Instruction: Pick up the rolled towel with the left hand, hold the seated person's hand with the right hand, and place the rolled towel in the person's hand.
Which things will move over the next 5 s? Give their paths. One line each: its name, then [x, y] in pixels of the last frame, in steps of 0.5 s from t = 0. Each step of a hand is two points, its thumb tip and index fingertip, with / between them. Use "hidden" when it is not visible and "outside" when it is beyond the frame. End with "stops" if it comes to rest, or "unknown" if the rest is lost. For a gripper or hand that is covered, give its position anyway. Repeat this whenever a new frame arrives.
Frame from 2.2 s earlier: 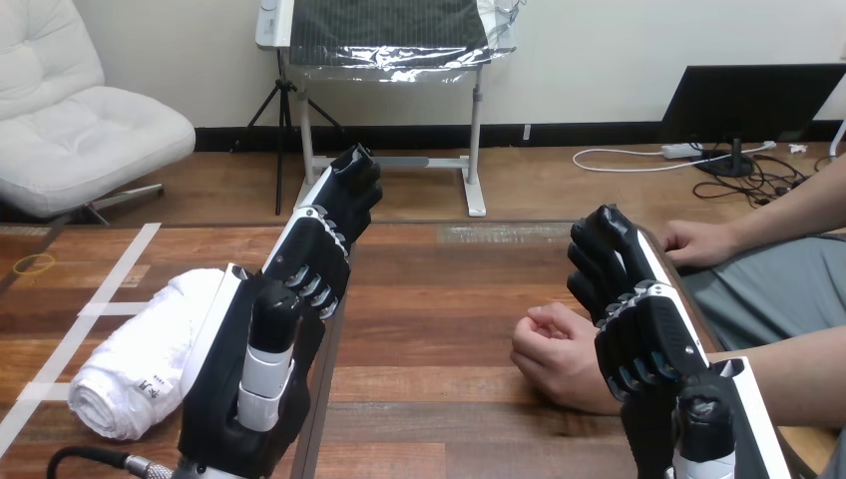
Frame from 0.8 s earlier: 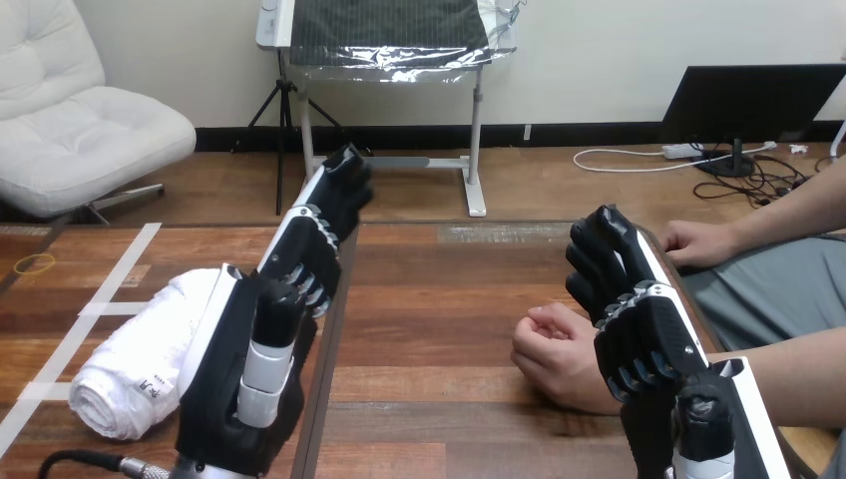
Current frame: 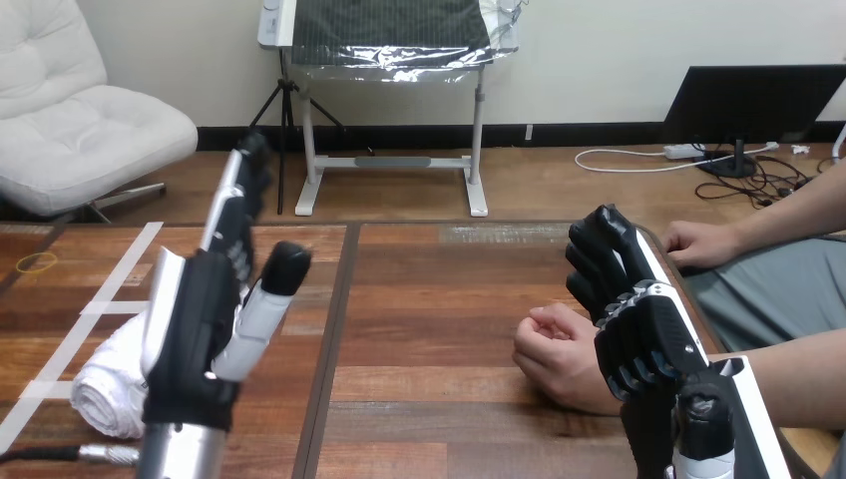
left robot hand: [296, 249]/[256, 134] [340, 245]/[234, 118] [344, 256]/[232, 134] [331, 264]/[218, 145] [314, 272]/[202, 155] [296, 279]/[184, 163] [274, 284]/[166, 171] [260, 290]/[158, 179] [257, 297]/[159, 186] [252, 308]/[153, 197] [251, 336]/[154, 235]
right robot hand: [705, 398]/[605, 208] [705, 396]/[605, 205] [705, 386]/[605, 198] [705, 383]/[604, 197] [705, 383]/[601, 196] [705, 383]/[599, 196] [705, 384]/[597, 197] [704, 384]/[595, 199] [702, 386]/[592, 200] stops

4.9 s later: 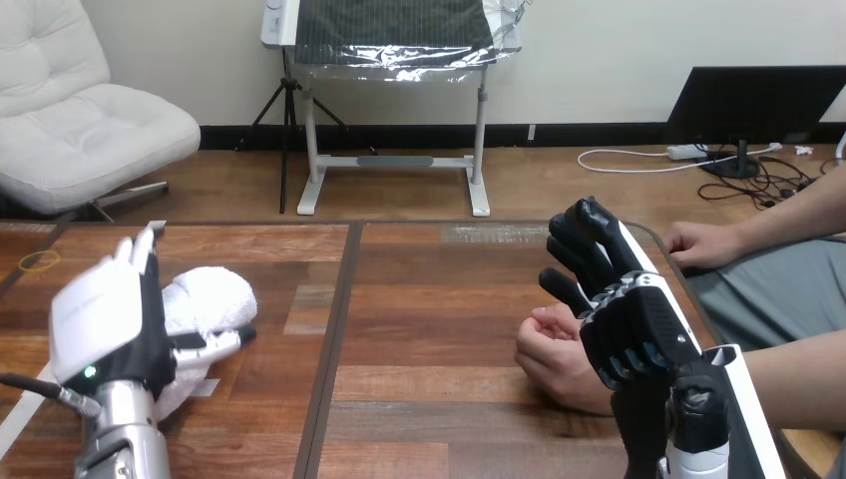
left robot hand: [252, 332]/[155, 228] [247, 353]/[153, 265] [249, 353]/[157, 266] [247, 351]/[153, 267] [238, 356]/[145, 273] [233, 351]/[136, 267] [226, 349]/[129, 266] [221, 349]/[123, 272] [221, 356]/[128, 289] [221, 361]/[132, 297] [222, 360]/[137, 298]
right robot hand: [701, 388]/[587, 201] [702, 386]/[588, 200] [703, 385]/[587, 201] [706, 384]/[587, 201] [711, 384]/[590, 200] [720, 386]/[598, 197] [723, 390]/[598, 196] [725, 394]/[596, 196] [732, 399]/[599, 196] [746, 407]/[605, 194] [754, 413]/[610, 193]

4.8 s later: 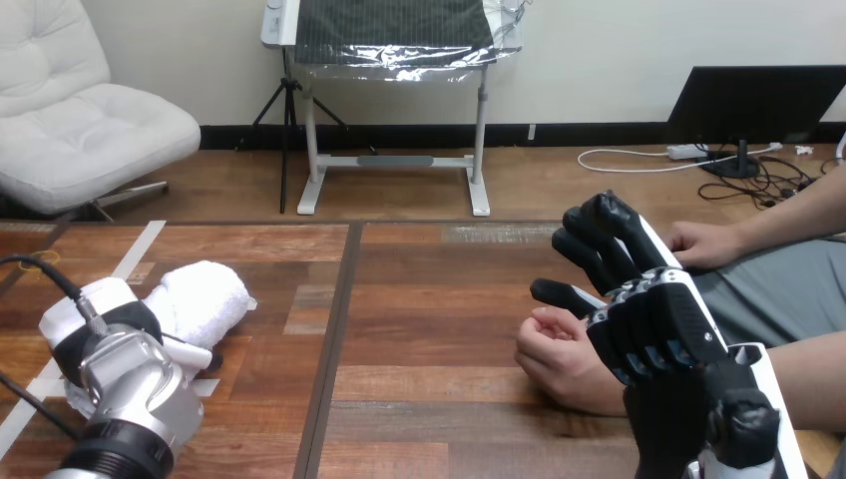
rolled white towel: [160, 340] [161, 340] [164, 340] [170, 340] [188, 340] [216, 341] [244, 325] [263, 280] [268, 224] [280, 200] [288, 209]
left robot hand: [221, 360]/[135, 298] [223, 360]/[140, 298] [221, 367]/[143, 298] [221, 371]/[148, 298] [232, 376]/[163, 299] [257, 371]/[187, 300] [288, 347]/[212, 284] [311, 303]/[224, 241] [328, 252]/[224, 183] [346, 233]/[233, 160] [352, 239]/[239, 168]
right robot hand: [752, 412]/[608, 193] [757, 415]/[612, 193] [761, 417]/[616, 193] [761, 417]/[614, 193] [761, 414]/[613, 193] [748, 402]/[613, 196] [719, 378]/[615, 204] [686, 353]/[623, 204] [669, 327]/[629, 189] [662, 310]/[642, 168] [648, 320]/[647, 174]

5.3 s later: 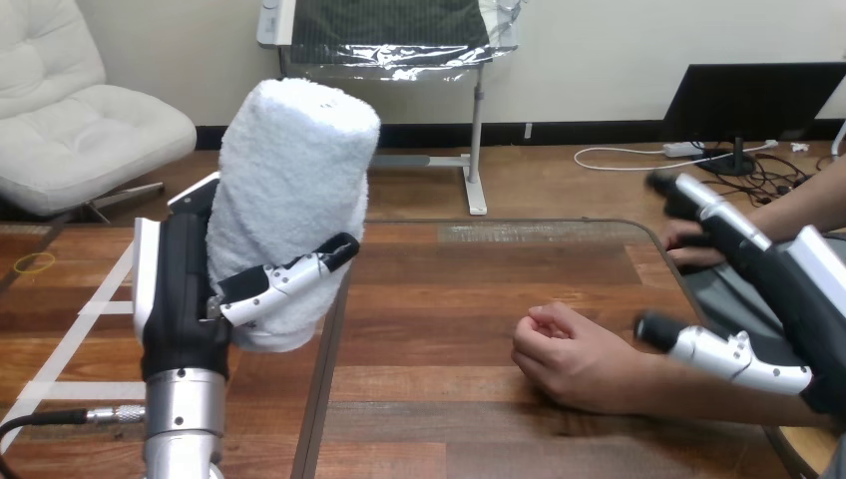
rolled white towel: [292, 214] [295, 208] [293, 204] [283, 200] [278, 197] [279, 195] [279, 194] [277, 191] stops
left robot hand: [356, 242]/[243, 173] [361, 237]/[245, 168] [362, 233]/[243, 163] [354, 229]/[233, 160] [351, 225]/[226, 158] [353, 222]/[225, 156] [354, 222]/[225, 156] [352, 220]/[223, 155] stops
right robot hand: [640, 326]/[650, 177] [645, 355]/[656, 208] [657, 373]/[658, 224] [662, 392]/[657, 254] [658, 418]/[645, 284] [660, 442]/[639, 315] [663, 455]/[638, 330] [665, 455]/[638, 332] [665, 450]/[640, 330] [665, 444]/[641, 327] [665, 438]/[642, 324]

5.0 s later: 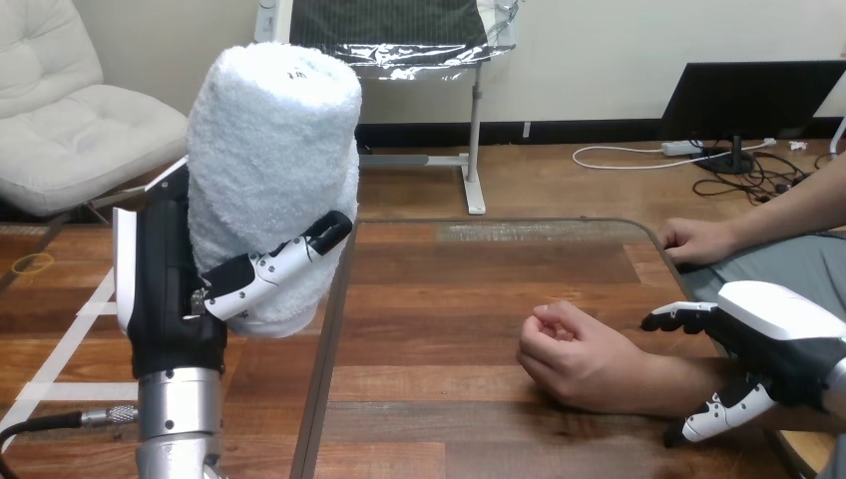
rolled white towel: [272, 189] [264, 187] [259, 184] [256, 184] [255, 183] [252, 183] [248, 182] stops
left robot hand: [348, 218]/[217, 153] [341, 217]/[208, 152] [335, 215]/[199, 150] [334, 214]/[197, 150] [332, 214]/[195, 149] [330, 212]/[192, 149] [329, 211]/[189, 148] stops
right robot hand: [665, 438]/[642, 324] [665, 429]/[648, 324] [669, 431]/[654, 336] [672, 433]/[658, 346] [672, 429]/[659, 347] [669, 424]/[658, 344] [667, 418]/[656, 342] [665, 413]/[658, 340] [665, 410]/[663, 336] [664, 409]/[662, 333] [663, 408]/[658, 330]

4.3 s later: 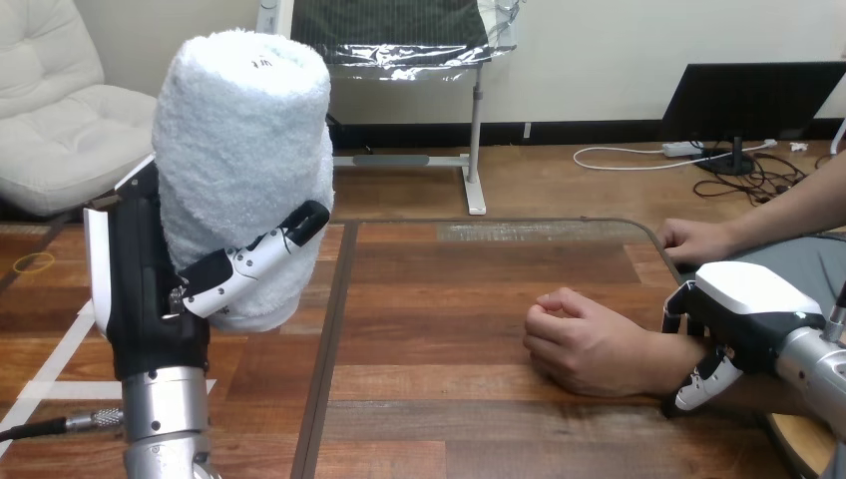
rolled white towel: [243, 180] [243, 180] [242, 180] [241, 179] [240, 179] [238, 179] [230, 178] [226, 177] [225, 175] [231, 165] [249, 169]
left robot hand: [325, 209]/[184, 148] [325, 208]/[183, 148] [325, 208]/[182, 147] [324, 208]/[181, 147] [322, 207]/[180, 147] [320, 206]/[177, 147] [313, 206]/[170, 147] [310, 204]/[166, 146] [309, 202]/[165, 146] [313, 191]/[172, 140] [326, 192]/[193, 148]
right robot hand: [665, 409]/[664, 335] [664, 408]/[660, 331] [662, 408]/[656, 328] [660, 409]/[652, 327] [659, 411]/[649, 325] [658, 412]/[648, 322] [661, 413]/[646, 329] [664, 413]/[652, 333] [665, 414]/[660, 333] stops

